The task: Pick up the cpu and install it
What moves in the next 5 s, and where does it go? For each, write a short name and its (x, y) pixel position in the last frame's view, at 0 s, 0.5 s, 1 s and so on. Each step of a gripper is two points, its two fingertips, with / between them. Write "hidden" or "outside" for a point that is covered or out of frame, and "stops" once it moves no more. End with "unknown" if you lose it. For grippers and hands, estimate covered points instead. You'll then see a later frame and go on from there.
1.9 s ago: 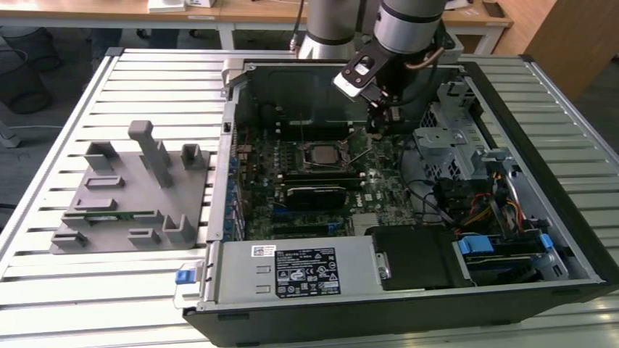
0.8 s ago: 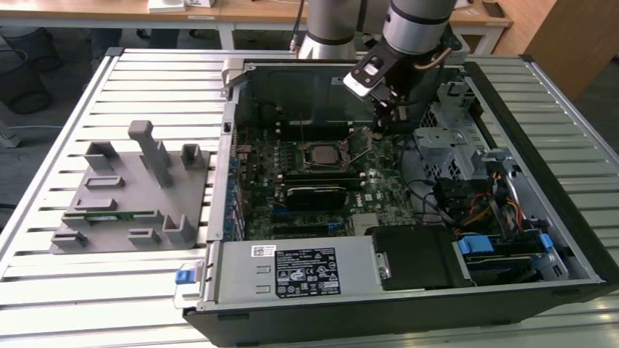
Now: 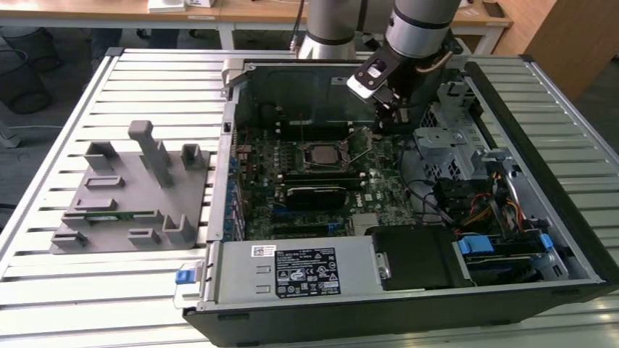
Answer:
metal CPU socket cover: (358, 145) (358, 145) (358, 145) (356, 144) (353, 143) (351, 142) (348, 141) (345, 140) (342, 141) (338, 142) (334, 143)
gripper: (377, 136)/(377, 136) (376, 138)/(375, 138) (374, 139)/(374, 139) (369, 139)/(369, 139) (362, 139)/(362, 139) (358, 140)/(358, 140) (356, 141)/(356, 141) (351, 142)/(351, 142) (345, 143)/(345, 142) (338, 143)/(338, 143) (333, 144)/(333, 144)

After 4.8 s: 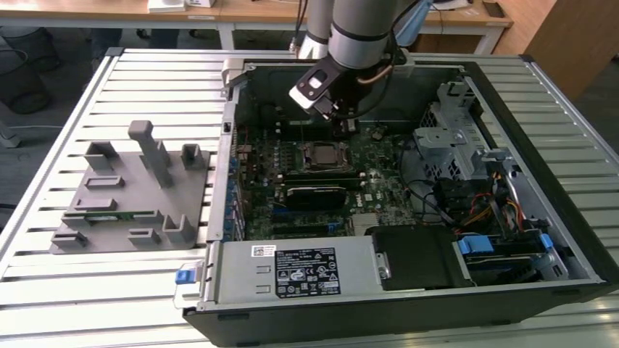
metal CPU socket cover: (336, 142) (333, 144) (330, 145) (327, 147) (326, 149) (325, 151) stops
gripper: (334, 144)/(334, 143) (331, 146)/(331, 146) (326, 147)/(326, 147) (320, 149)/(320, 148) (315, 150)/(315, 150) (313, 151)/(313, 151) (312, 153)/(312, 153) stops

